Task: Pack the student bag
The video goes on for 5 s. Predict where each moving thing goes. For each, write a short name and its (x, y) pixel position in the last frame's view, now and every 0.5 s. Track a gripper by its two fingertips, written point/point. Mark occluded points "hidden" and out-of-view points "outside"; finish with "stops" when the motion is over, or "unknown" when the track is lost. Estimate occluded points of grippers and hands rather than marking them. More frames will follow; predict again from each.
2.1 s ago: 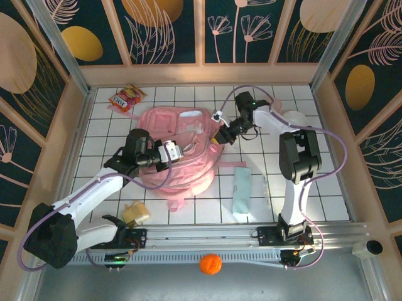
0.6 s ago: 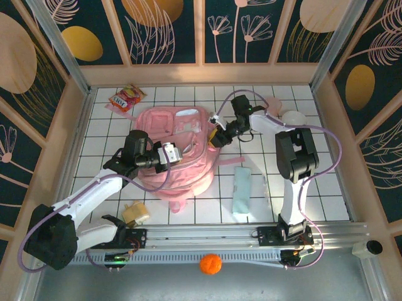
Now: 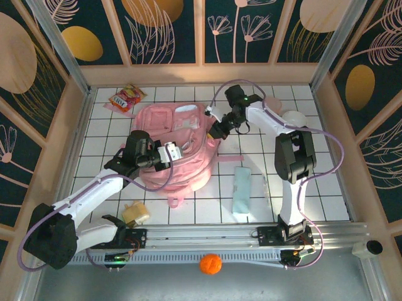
pink backpack: (175, 149) (174, 147) (172, 143) (172, 139) (174, 137) (176, 134) (176, 134) (176, 134) (176, 134) stops
robot's left gripper: (178, 151)/(178, 151) (177, 149)/(177, 149) (176, 143)/(176, 143) (179, 136)/(179, 136) (183, 132)/(184, 132) (188, 122)/(188, 122) (189, 123)/(190, 123) (190, 119)/(191, 119) (192, 119)/(192, 119) (191, 120)/(191, 120) (193, 113)/(193, 113)
robot's right gripper: (209, 136)/(209, 136) (208, 139)/(208, 139) (204, 146)/(204, 146) (197, 148)/(197, 148) (197, 145)/(197, 145) (198, 135)/(198, 135) (196, 138)/(196, 138) (193, 140)/(193, 140) (196, 140)/(196, 140) (202, 140)/(202, 140) (202, 135)/(202, 135)

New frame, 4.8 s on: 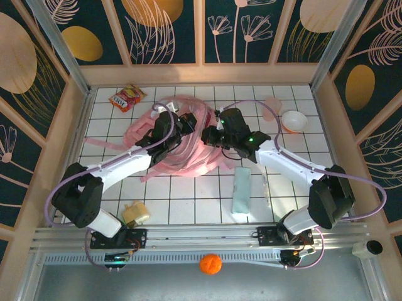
pink backpack: (177, 136) (180, 137) (183, 137) (191, 140) (194, 143) (191, 142) (188, 139) (187, 138) (187, 138) (189, 139) (194, 139)
robot's left gripper: (192, 115)/(192, 115) (193, 112)/(193, 112) (191, 112)/(192, 112) (201, 126)/(201, 126) (198, 127)/(199, 130) (166, 119)/(177, 124) (166, 162)/(176, 162) (168, 159)/(177, 158) (172, 155)/(177, 155) (172, 155)/(172, 155) (169, 156)/(170, 156)
robot's right gripper: (202, 137)/(202, 137) (202, 136)/(202, 136) (205, 138)/(214, 140) (211, 126)/(217, 132) (209, 132)/(209, 132) (201, 135)/(201, 135) (197, 132)/(197, 132) (194, 134)/(194, 134) (193, 133)/(194, 133) (195, 132)/(195, 132) (215, 124)/(215, 125)

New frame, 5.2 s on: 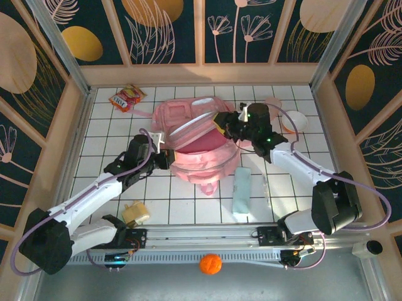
pink backpack: (197, 139) (196, 137) (197, 135) (199, 137) (198, 136) (198, 136) (188, 133) stops
robot's left gripper: (174, 154)/(174, 154) (179, 153)/(179, 153) (171, 149)/(171, 149) (164, 142)/(164, 142) (156, 130)/(157, 130) (141, 121)/(155, 119) (154, 120)/(167, 134) (170, 117)/(180, 135) (164, 108)/(175, 123) (172, 118)/(173, 120) (172, 120)/(174, 122)
robot's right gripper: (213, 120)/(215, 124) (195, 124)/(198, 132) (203, 126)/(203, 127) (205, 111)/(205, 112) (204, 107)/(205, 108) (202, 107)/(203, 108) (187, 111)/(188, 112) (184, 113)/(184, 113) (183, 114)/(183, 115) (191, 115)/(196, 122) (227, 152)/(238, 160)

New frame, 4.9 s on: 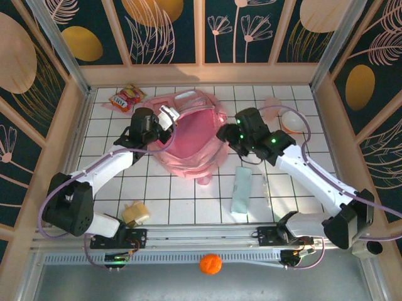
pink backpack: (187, 133) (187, 133) (187, 133) (187, 133) (187, 133) (187, 134) (188, 136) (189, 137) (191, 139) (193, 140) (195, 139)
light blue pencil case: (242, 190) (242, 190) (242, 190) (242, 190) (242, 190) (242, 190) (242, 178) (231, 154) (213, 138) (203, 136) (196, 132)
robot's right gripper: (220, 135)/(230, 143) (235, 188)/(248, 194) (233, 190)/(249, 195) (233, 187)/(253, 192) (233, 190)/(253, 194) (232, 191)/(249, 193) (234, 189)/(248, 191) (229, 146)/(240, 153) (207, 132)/(215, 142) (200, 130)/(205, 141) (191, 125)/(195, 136)

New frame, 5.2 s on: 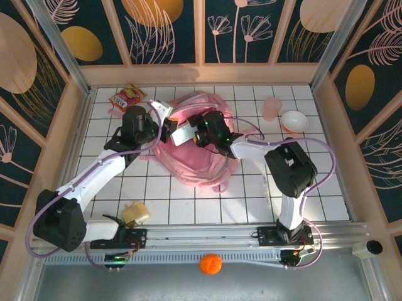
light blue pencil case: (193, 130) (189, 130) (187, 130) (187, 131) (184, 128) (183, 125) (180, 126) (180, 127) (180, 128) hidden hidden
robot's left gripper: (175, 118)/(177, 119) (176, 117)/(178, 119) (176, 117)/(178, 118) (177, 117)/(179, 118) (177, 117)/(179, 118) (170, 113)/(173, 114) (170, 114)/(172, 115) (172, 116)/(174, 117) (171, 119)/(173, 120) (169, 125)/(171, 126) (170, 125)/(172, 126)
robot's right gripper: (189, 122)/(193, 135) (190, 121)/(194, 136) (182, 139)/(184, 145) (181, 139)/(183, 145) (175, 130)/(177, 135) (177, 133)/(180, 138) (171, 157)/(179, 161) (164, 187)/(178, 183) (172, 190)/(189, 182) (179, 193)/(200, 179) (172, 207)/(184, 183)

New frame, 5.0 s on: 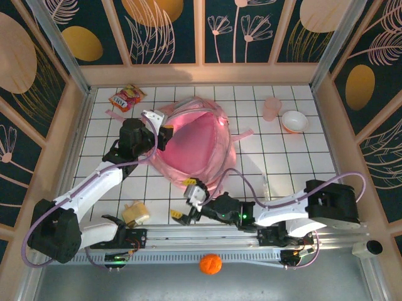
yellow pencil sharpener: (136, 214) (136, 214) (136, 214) (136, 214) (135, 213) (137, 212) (145, 202) (164, 175) (188, 148) (200, 136) (196, 134)
robot's left gripper: (170, 125)/(172, 126) (172, 126)/(174, 127) (175, 123)/(177, 124) (176, 123)/(178, 124) (176, 123)/(178, 124) (175, 123)/(177, 124) (174, 121)/(176, 123) (174, 119)/(176, 120) (173, 118)/(175, 118) (174, 117)/(176, 118) (177, 118)/(179, 118)
robot's right gripper: (172, 208)/(183, 184) (151, 219)/(148, 194) (145, 221)/(138, 198) (143, 224)/(133, 202) (140, 224)/(131, 204) (140, 222)/(132, 204) (146, 214)/(143, 193) (159, 180)/(171, 163) (190, 147)/(209, 147) (199, 132)/(216, 140) (192, 131)/(207, 140)

